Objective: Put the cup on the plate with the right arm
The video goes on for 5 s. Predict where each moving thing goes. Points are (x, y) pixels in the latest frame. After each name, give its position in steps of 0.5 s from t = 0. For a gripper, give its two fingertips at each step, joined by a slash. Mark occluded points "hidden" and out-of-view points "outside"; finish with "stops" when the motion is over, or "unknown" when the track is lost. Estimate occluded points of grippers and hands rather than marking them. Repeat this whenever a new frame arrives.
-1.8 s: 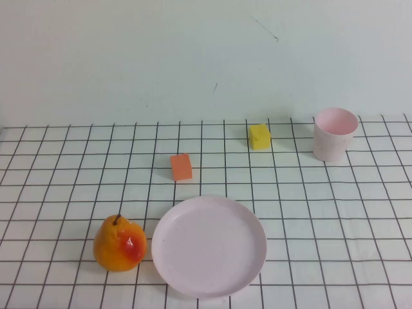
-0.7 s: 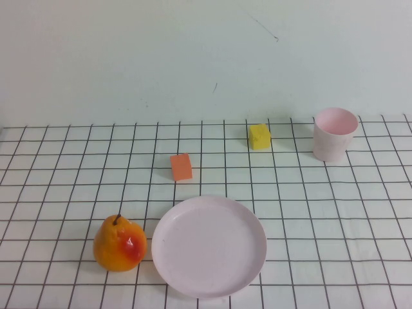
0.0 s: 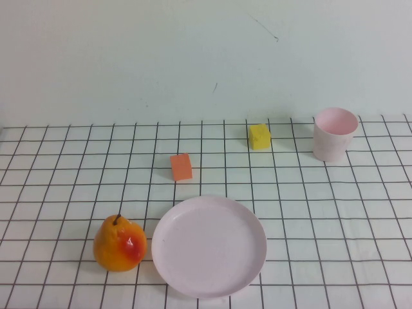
pink cup: (335, 134) (335, 134) (335, 134) (335, 134) (335, 134) (335, 134) (335, 134) (335, 134) (335, 134) (298, 140) (252, 148)
robot's right gripper: outside outside outside outside outside outside outside (382, 95)/(396, 90) (338, 130)/(362, 126) (337, 129)/(338, 129) (257, 146)/(257, 145)

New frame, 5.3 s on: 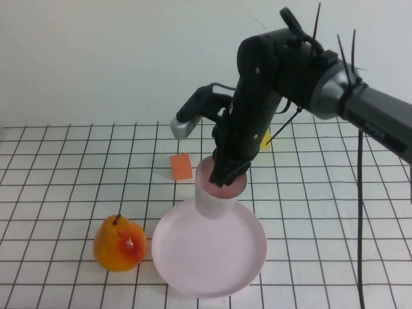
pink cup: (220, 187) (218, 212) (218, 220) (212, 220) stops
robot's right gripper: (224, 182)/(225, 181) (222, 208)/(222, 207) (221, 215)/(222, 214) (215, 213)/(221, 204) (261, 63)/(261, 62) outside outside outside outside outside outside

